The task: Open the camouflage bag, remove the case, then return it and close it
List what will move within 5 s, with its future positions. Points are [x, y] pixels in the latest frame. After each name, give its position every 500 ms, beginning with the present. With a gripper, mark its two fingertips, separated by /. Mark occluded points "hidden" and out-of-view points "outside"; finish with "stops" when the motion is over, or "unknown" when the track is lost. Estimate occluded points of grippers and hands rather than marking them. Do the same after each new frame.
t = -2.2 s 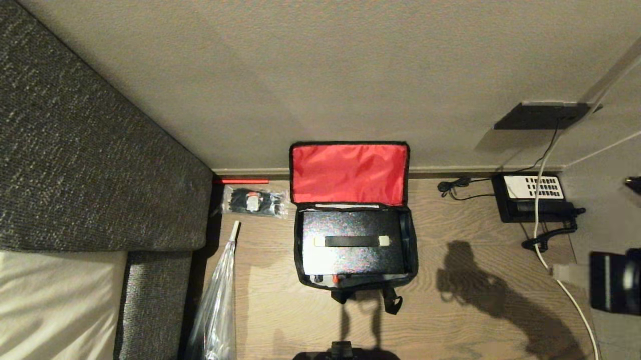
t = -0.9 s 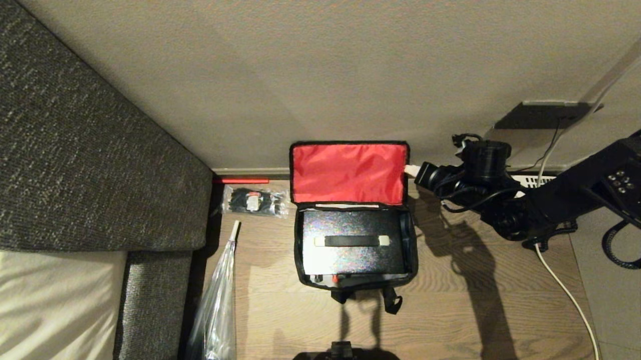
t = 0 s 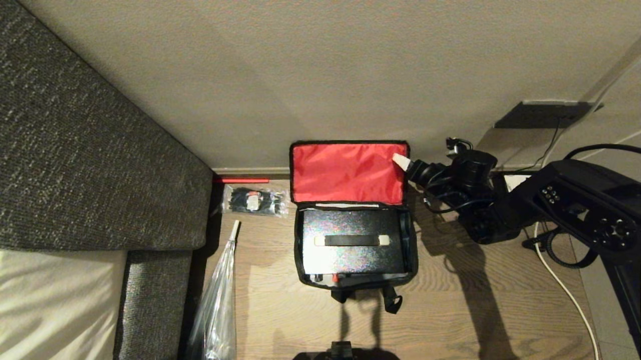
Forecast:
camouflage bag with red lining: [354, 217] [354, 217] [354, 216] [354, 219] [355, 227] [355, 237] [354, 241] stops
robot's right gripper: [394, 151]/[417, 160] [398, 154]/[408, 158] [406, 157]/[407, 157] [411, 172]/[412, 172] [415, 188]/[416, 187] [418, 209]/[420, 209] [416, 245]/[431, 237] [436, 262]/[463, 248] [467, 237]/[486, 232] [505, 270]/[506, 270] [589, 335]/[590, 334]

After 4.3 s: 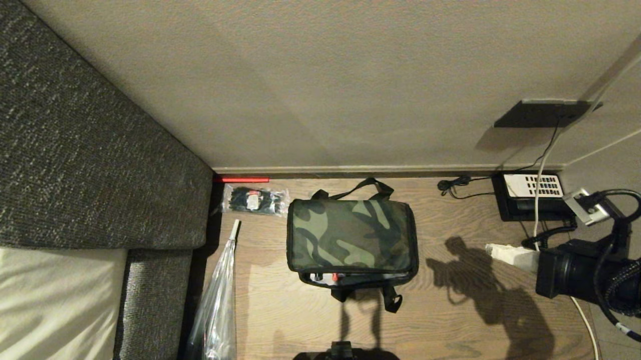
camouflage bag with red lining: [353, 243] [353, 243] [353, 243] [353, 243] [353, 243] [353, 243] [352, 247] [351, 252] [350, 264] [350, 277] [349, 290]
robot's right gripper: [489, 245]/[492, 244] [539, 296]/[540, 296] outside outside outside stops

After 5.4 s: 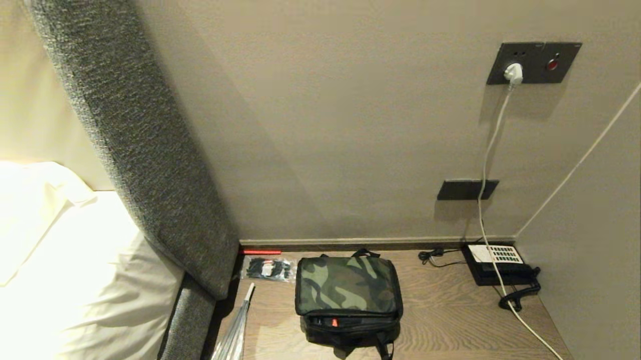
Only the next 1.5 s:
camouflage bag with red lining: [349, 301] [349, 313] [349, 319] [349, 319]

